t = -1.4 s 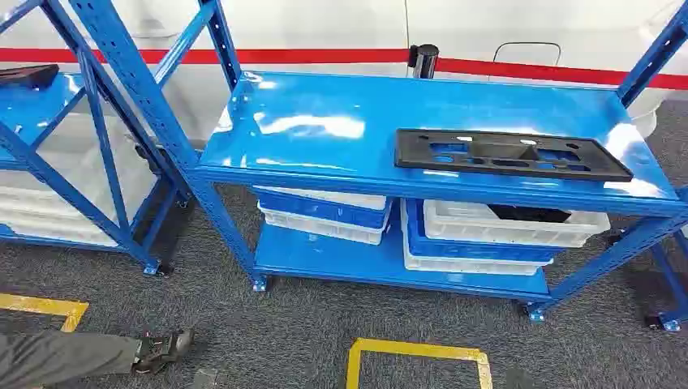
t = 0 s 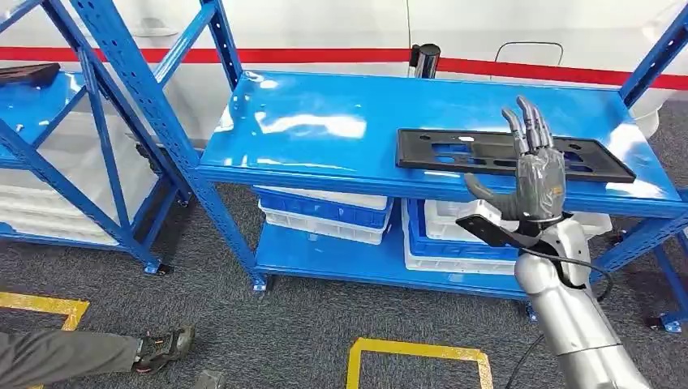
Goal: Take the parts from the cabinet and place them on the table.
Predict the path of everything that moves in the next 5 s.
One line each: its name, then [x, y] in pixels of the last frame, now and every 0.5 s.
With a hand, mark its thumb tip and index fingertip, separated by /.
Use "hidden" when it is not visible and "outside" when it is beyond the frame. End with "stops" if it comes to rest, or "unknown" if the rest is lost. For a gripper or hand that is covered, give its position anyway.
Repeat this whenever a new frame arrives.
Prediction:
right robot hand: [468, 176]/[506, 111] [452, 167]/[478, 100] [437, 158]/[450, 89] [421, 148]/[423, 78] [400, 131]/[385, 74] [404, 131]/[388, 74] [425, 128]/[406, 77] [437, 135]/[415, 88] [443, 161]/[426, 126] [456, 161]/[446, 125] [469, 163]/[463, 133]

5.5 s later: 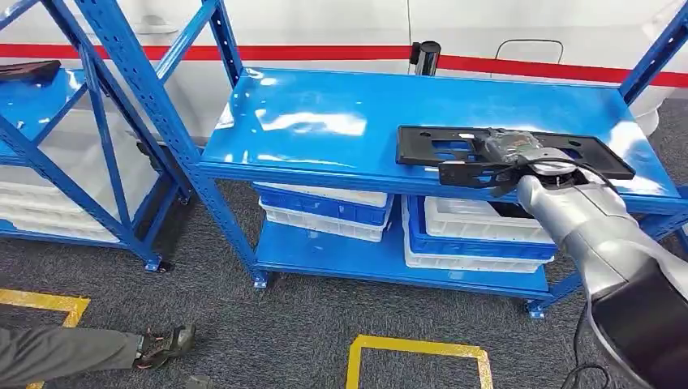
black license plate holder: [513, 154] [514, 152] [520, 159] [513, 128] [506, 96] [493, 109] [490, 126] [490, 133] [485, 143] [485, 143] [483, 138]
right robot hand: [480, 161]/[476, 139] [497, 159]/[503, 141] [497, 158]/[503, 142] [494, 120]/[501, 102] [490, 82]/[499, 61] [483, 96]/[493, 80] [483, 116]/[494, 103] [484, 124]/[495, 111] [479, 132]/[490, 120] stops

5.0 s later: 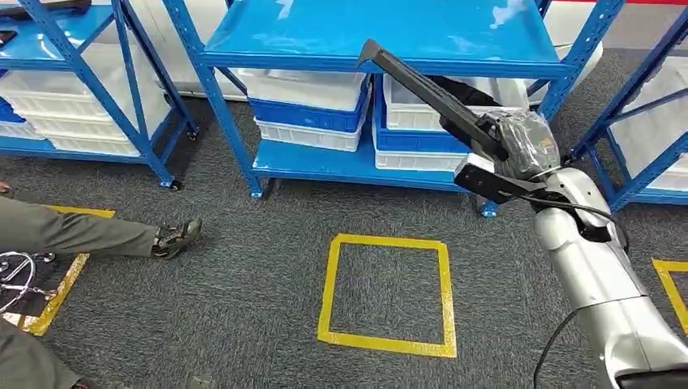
black license plate holder: [483, 138] [489, 144] [490, 144] [493, 148] [482, 142] [481, 140] [484, 139] [490, 136] [491, 132] [490, 128] [486, 122]
right robot hand: [477, 129]/[487, 117] [483, 134]/[493, 123] [483, 132]/[493, 120] [487, 138]/[498, 126] [475, 131]/[485, 120] [474, 129]/[484, 118] [477, 129]/[487, 118] [484, 128]/[494, 117] [485, 125]/[495, 114] [483, 121]/[495, 110] [479, 115]/[491, 104]
seated person's left hand: [3, 191]/[12, 189] [7, 171]/[18, 170] [18, 161]/[32, 161] [32, 136]/[46, 138] [43, 124]/[56, 126] [54, 109]/[67, 112] outside outside outside outside outside

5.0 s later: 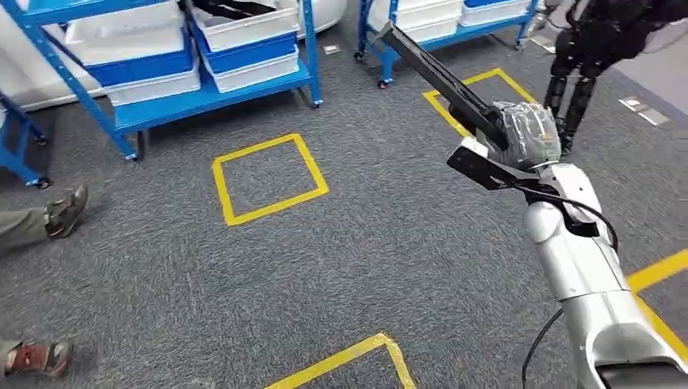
black license plate holder: [486, 122] [491, 119] [486, 118] [498, 114] [506, 111] [537, 102] [593, 86] [631, 81] [643, 88] [623, 108] [589, 136]
right robot hand: [479, 115]/[491, 104] [485, 116]/[498, 105] [479, 116]/[493, 105] [491, 111]/[505, 100] [499, 107]/[513, 97] [530, 98]/[544, 87] [584, 82]/[601, 70] [623, 77]/[641, 65] [636, 86]/[654, 74] [620, 93]/[653, 75] [591, 96]/[648, 67]

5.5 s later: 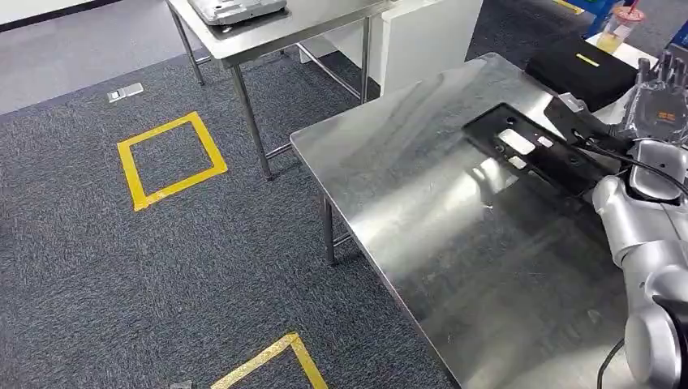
black license plate holder: [555, 163] [560, 167] [566, 170] [576, 173] [592, 176] hidden hidden hidden hidden hidden hidden
right robot hand: [563, 99]/[643, 59] [552, 100]/[628, 53] [541, 101]/[614, 47] [536, 103]/[605, 45] [539, 107]/[603, 50] [541, 113]/[599, 59] [550, 120]/[609, 67] [558, 126]/[619, 73] [561, 131]/[621, 78] [564, 139]/[622, 88] [559, 141]/[616, 92]

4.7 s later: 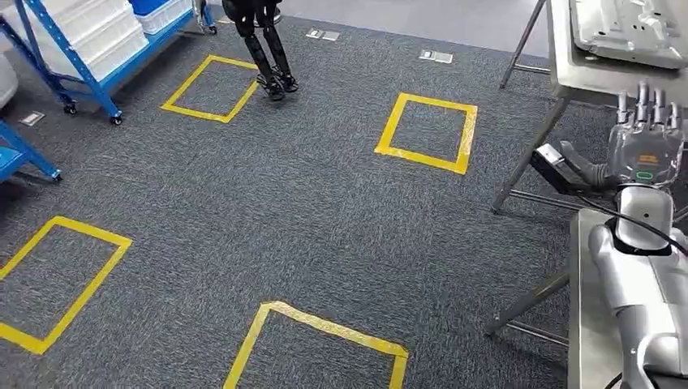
right robot hand: [564, 143]/[622, 93] [556, 140]/[612, 90] [558, 144]/[615, 93] [551, 142]/[607, 91] [544, 140]/[598, 90] [534, 142]/[586, 93] [520, 148]/[565, 96] [492, 184]/[529, 137] [472, 231]/[502, 191] [468, 261]/[496, 226] [473, 302]/[498, 273]
walking person's left hand: outside outside outside outside outside outside outside outside outside [656, 41]/[650, 50] [628, 83]/[631, 96]

